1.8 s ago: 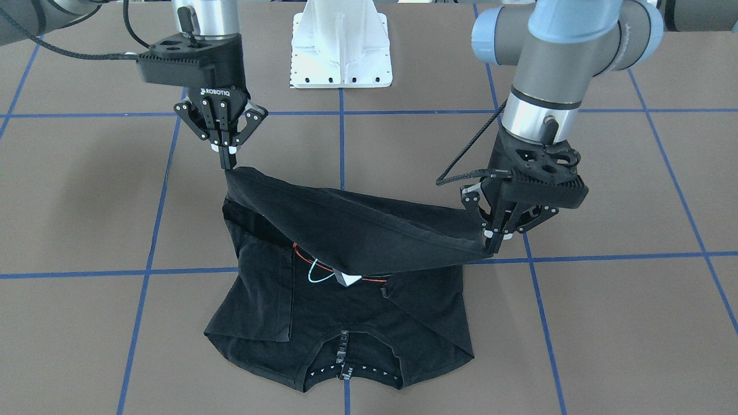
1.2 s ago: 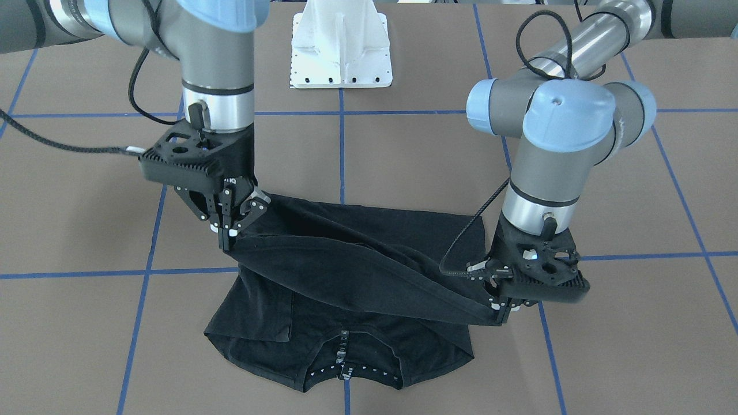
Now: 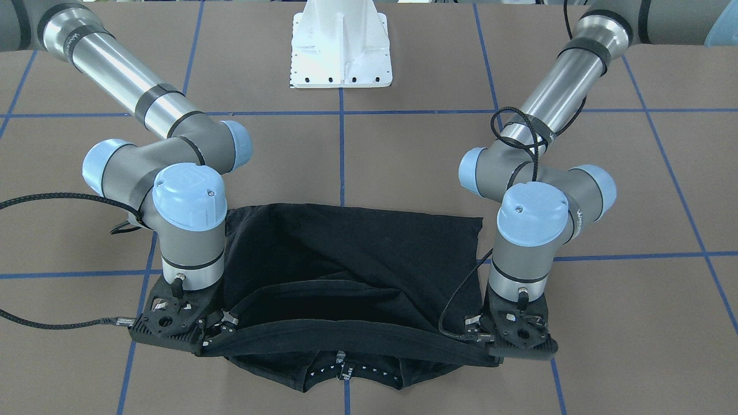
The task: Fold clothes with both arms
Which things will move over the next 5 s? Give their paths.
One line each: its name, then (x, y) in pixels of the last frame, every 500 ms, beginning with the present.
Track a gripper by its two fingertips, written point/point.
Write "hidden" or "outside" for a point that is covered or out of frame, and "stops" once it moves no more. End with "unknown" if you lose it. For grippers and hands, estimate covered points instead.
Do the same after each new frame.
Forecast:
black T-shirt: (349, 293) (349, 297) (349, 297) (349, 297) (349, 297) (349, 297) (349, 297) (349, 297) (349, 297) (356, 298) (386, 305)
robot's left gripper: (497, 358)/(497, 358) (499, 361)/(498, 361) (521, 362)/(473, 350) (538, 307)/(490, 292) (492, 261)/(453, 246) (490, 244)/(454, 229) (491, 229)/(459, 215) (480, 225)/(457, 216) (468, 222)/(466, 222) (483, 227)/(482, 227) (579, 297)/(578, 297)
robot's right gripper: (201, 349)/(200, 349) (192, 361)/(190, 361) (211, 360)/(168, 358) (225, 332)/(171, 334) (229, 314)/(176, 317) (230, 314)/(177, 317) (228, 314)/(176, 317) (227, 314)/(175, 317) (227, 314)/(174, 317) (230, 312)/(178, 315) (239, 307)/(188, 311)

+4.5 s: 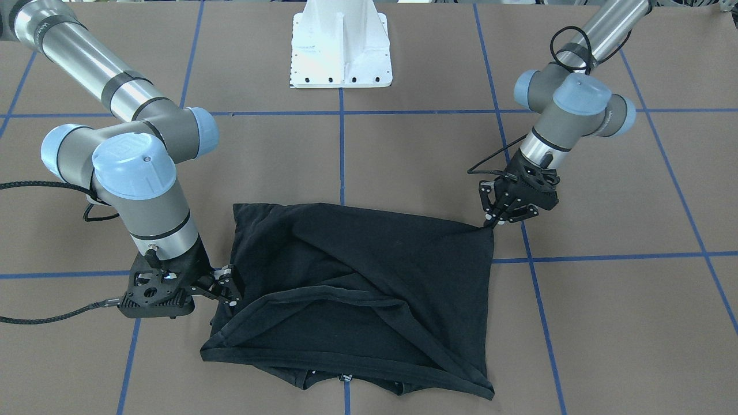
black T-shirt: (356, 299) (389, 305) (422, 312) (455, 319) (455, 319) (455, 319) (455, 319) (455, 319) (455, 319) (456, 319) (437, 310)
robot's left gripper: (489, 230)/(488, 230) (585, 305)/(584, 304) (607, 377)/(605, 376) (638, 374)/(600, 358) (653, 350)/(600, 328) (653, 346)/(600, 326) stops
robot's right gripper: (231, 312)/(179, 315) (240, 307)/(188, 311) (252, 302)/(201, 306) (292, 303)/(242, 306) (357, 331)/(307, 330) (369, 336)/(323, 335) (365, 331)/(327, 331) (363, 332)/(331, 332) (361, 330)/(342, 330) (361, 327)/(360, 327) (365, 315)/(363, 315)

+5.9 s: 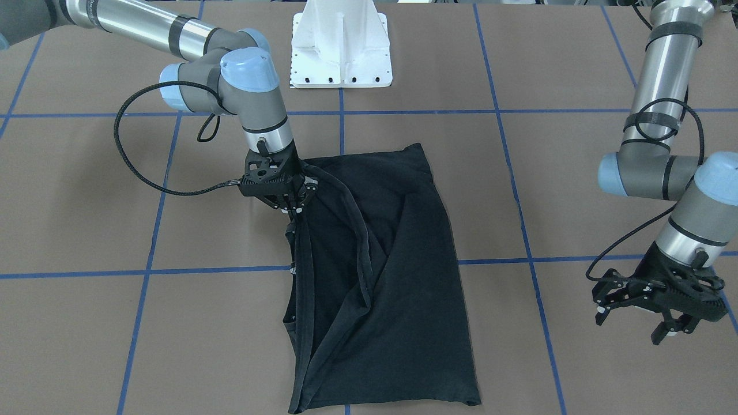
robot's right gripper: (298, 221)/(297, 221) (299, 220)/(286, 221) (348, 203)/(304, 206) (373, 210)/(332, 213) (365, 212)/(330, 216) (368, 213)/(340, 216) (358, 214)/(348, 215) (351, 216)/(351, 216) (334, 227)/(334, 227) (285, 208)/(285, 208) (272, 197)/(271, 197)

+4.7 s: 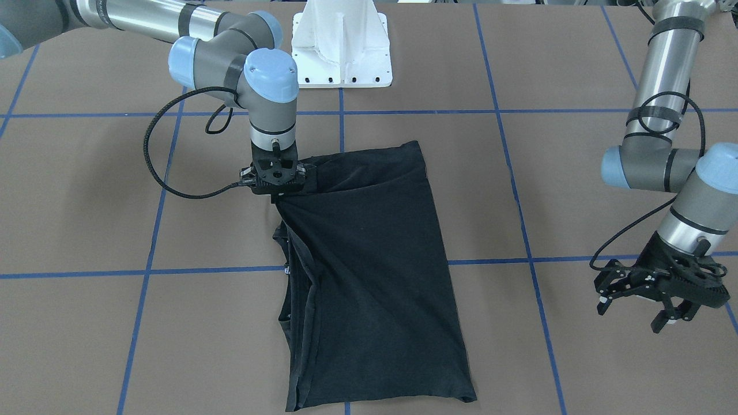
robot's left gripper: (651, 330)/(601, 312) (650, 329)/(600, 312) (649, 329)/(599, 312) (638, 323)/(589, 308) (608, 297)/(563, 282) (599, 294)/(555, 279) stops
robot's right gripper: (275, 201)/(275, 201) (272, 197)/(270, 197) (283, 202)/(259, 203) (308, 197)/(264, 199) (323, 189)/(284, 189) (314, 185)/(284, 182) (317, 171)/(289, 167) (317, 170)/(295, 167) (306, 171)/(305, 171) (293, 172)/(293, 172) (259, 164)/(259, 164)

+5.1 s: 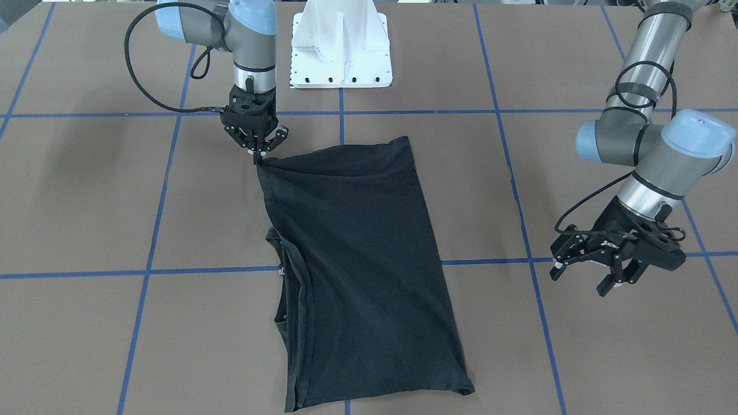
robot's left gripper: (597, 293)/(553, 278) (589, 288)/(546, 273) (534, 237)/(493, 222) (467, 171)/(431, 160) (431, 147)/(399, 140) (420, 142)/(389, 138) (411, 145)/(386, 142) (404, 146)/(389, 145) (397, 146)/(396, 146) stops
robot's right gripper: (258, 164)/(258, 164) (274, 167)/(252, 165) (283, 156)/(240, 156) (280, 150)/(237, 154) (274, 151)/(232, 157) (274, 152)/(232, 158) (273, 152)/(231, 158) (273, 153)/(231, 158) (274, 158)/(232, 162) (297, 181)/(257, 181) (304, 185)/(270, 179)

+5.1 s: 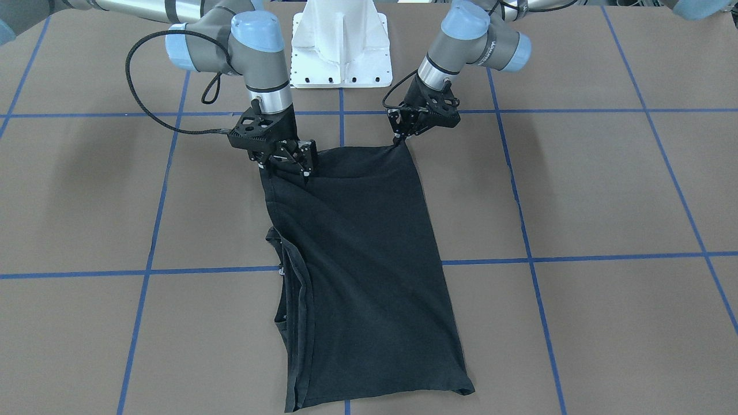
black T-shirt: (364, 274) (364, 274) (364, 274) (364, 274) (364, 271) (361, 246) (359, 222) (356, 201) (357, 208) (357, 215) (357, 221)
robot's left gripper: (397, 145)/(396, 145) (397, 145)/(396, 145) (396, 145)/(395, 145) (396, 144)/(395, 144) (395, 144)/(394, 144) (393, 140)/(392, 140) (391, 116)/(389, 115) (391, 72)/(390, 72) (392, 82)/(391, 82) (404, 124)/(403, 123) (430, 171)/(428, 171)
robot's right gripper: (304, 184)/(271, 178) (309, 176)/(278, 169) (311, 175)/(279, 168) (305, 177)/(286, 172) (298, 176)/(296, 175) (302, 176)/(301, 175) (300, 148)/(299, 148) (290, 80)/(289, 80) (283, 76)/(282, 76) (299, 112)/(297, 111) (300, 141)/(299, 141)

